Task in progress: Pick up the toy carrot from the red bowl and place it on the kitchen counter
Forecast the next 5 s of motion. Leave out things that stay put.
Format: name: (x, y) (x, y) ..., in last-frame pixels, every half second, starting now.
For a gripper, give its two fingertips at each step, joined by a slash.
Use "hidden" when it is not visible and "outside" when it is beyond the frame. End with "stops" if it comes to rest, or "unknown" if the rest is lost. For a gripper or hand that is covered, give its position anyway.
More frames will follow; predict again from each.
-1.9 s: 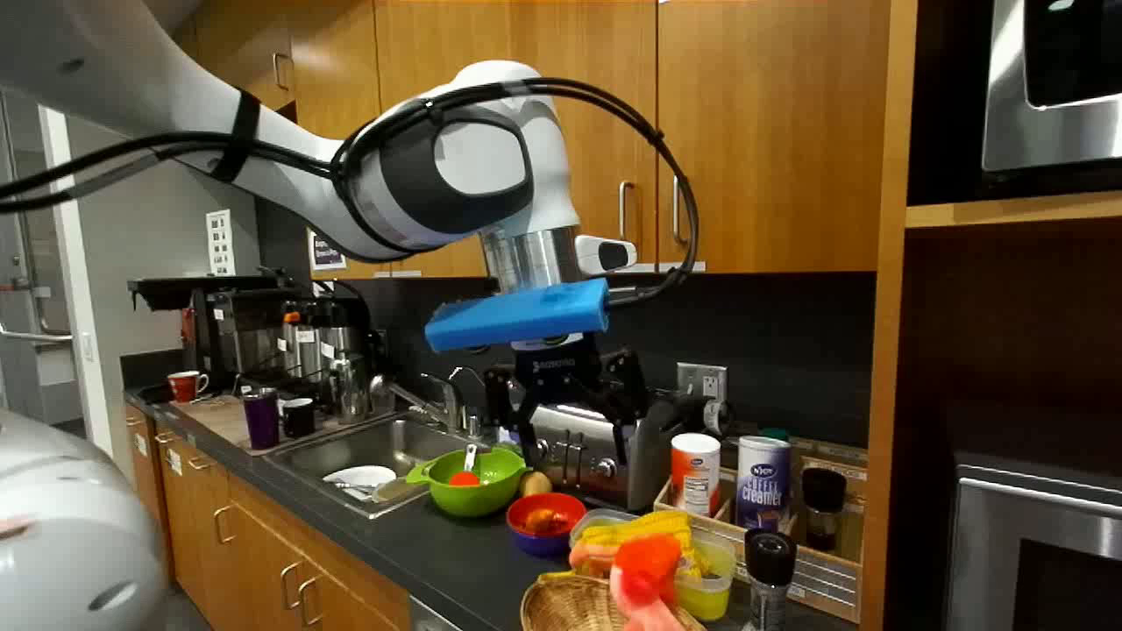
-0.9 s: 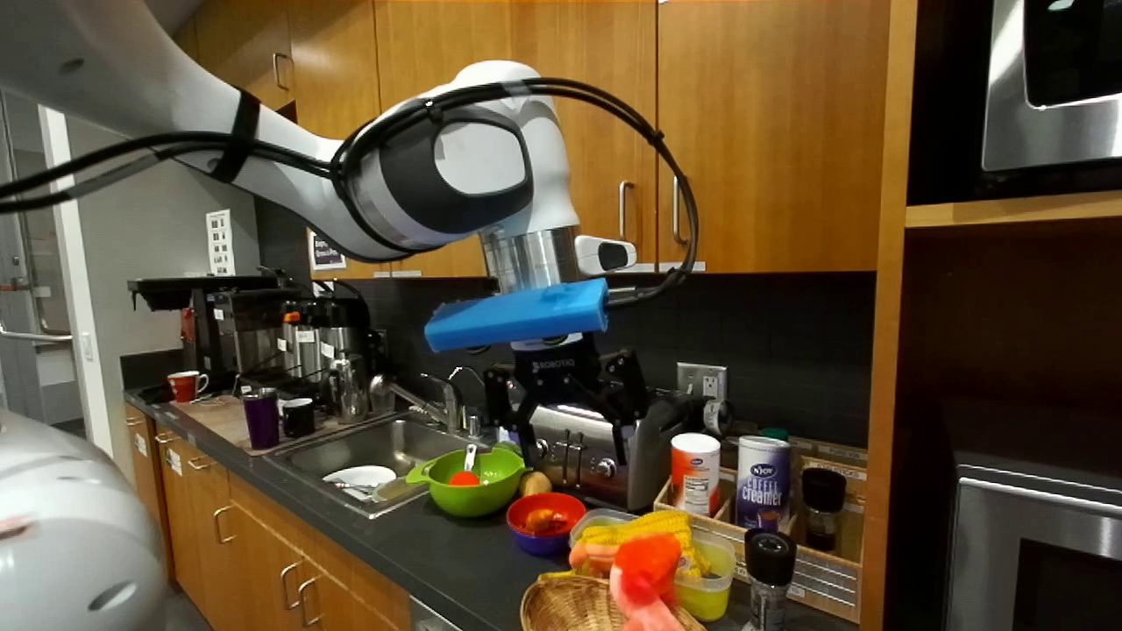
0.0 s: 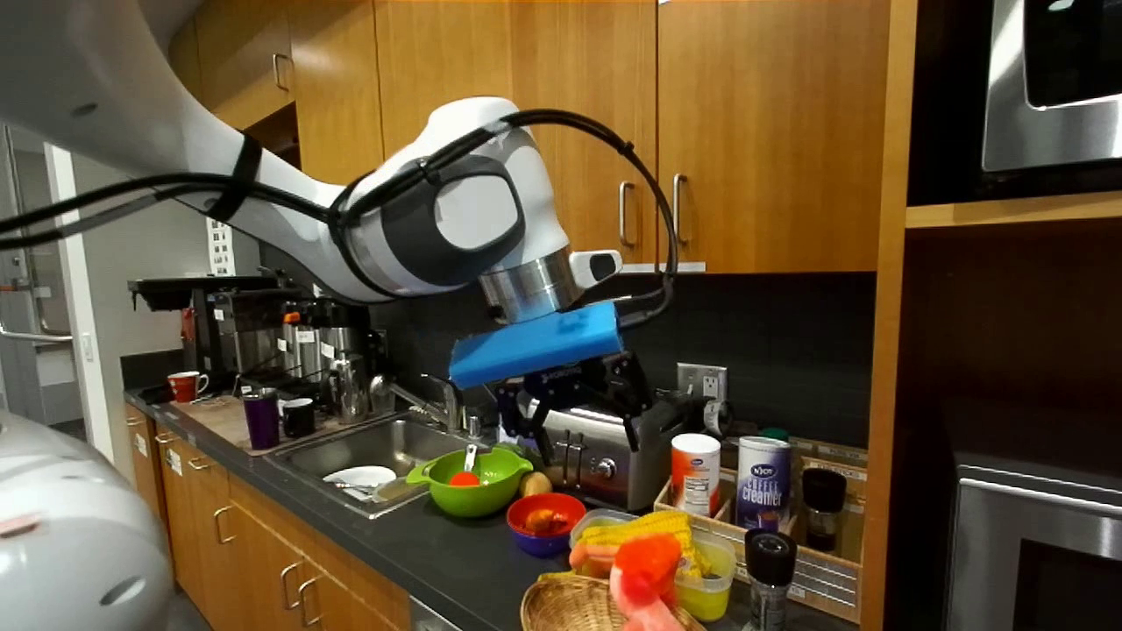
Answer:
gripper: (635, 446)/(557, 461) (616, 457)/(550, 469) (567, 482)/(506, 490) (569, 483)/(509, 492) (575, 484)/(515, 495) (565, 474)/(511, 488) (553, 474)/(501, 482) (548, 489)/(498, 494) (564, 494)/(514, 501) (559, 504)/(510, 510) (554, 516)/(507, 520)

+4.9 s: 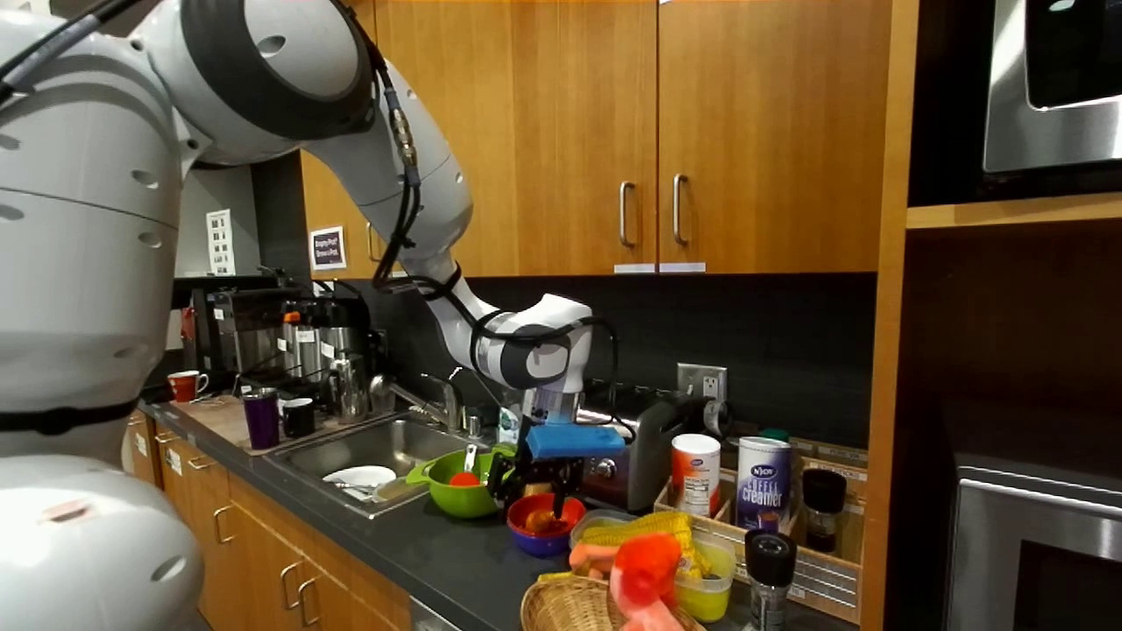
orange toy carrot: (545, 521) (539, 517) (533, 514) (537, 506) (560, 490) (582, 474) (577, 485) (544, 495) (500, 498) (460, 522) (454, 554)
gripper: (555, 515)/(505, 520) (543, 521)/(519, 524) (538, 520)/(525, 522) (545, 511)/(532, 513) (573, 492)/(560, 494) (588, 490)/(574, 491) (584, 505)/(569, 506) (550, 507)/(536, 508) (519, 527)/(504, 530) (477, 541)/(464, 545) (474, 573)/(461, 578)

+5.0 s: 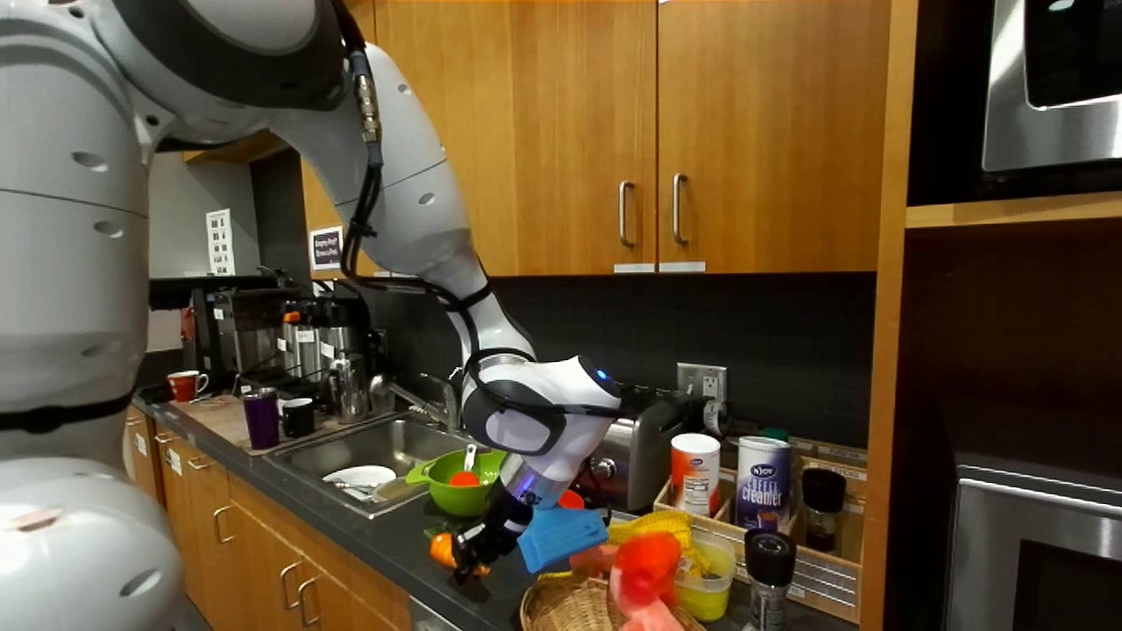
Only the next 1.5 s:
orange toy carrot: (454, 554) (472, 552) (481, 555) (486, 557)
gripper: (474, 573)/(461, 578) (491, 569)/(479, 574) (495, 567)/(482, 573) (514, 552)/(482, 566)

